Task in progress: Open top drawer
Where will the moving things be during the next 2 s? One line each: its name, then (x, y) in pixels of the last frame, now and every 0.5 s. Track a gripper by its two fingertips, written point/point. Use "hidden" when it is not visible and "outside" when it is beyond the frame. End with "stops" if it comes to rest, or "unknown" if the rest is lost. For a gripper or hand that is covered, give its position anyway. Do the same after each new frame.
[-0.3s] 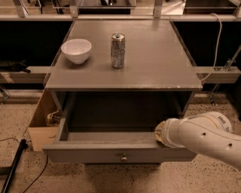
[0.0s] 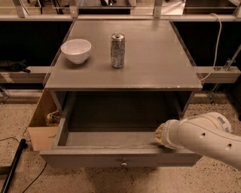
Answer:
robot gripper: (156, 133)/(156, 136) (158, 136)/(157, 139) (159, 137)/(158, 141) (159, 134)/(157, 141) (160, 127)/(156, 144)

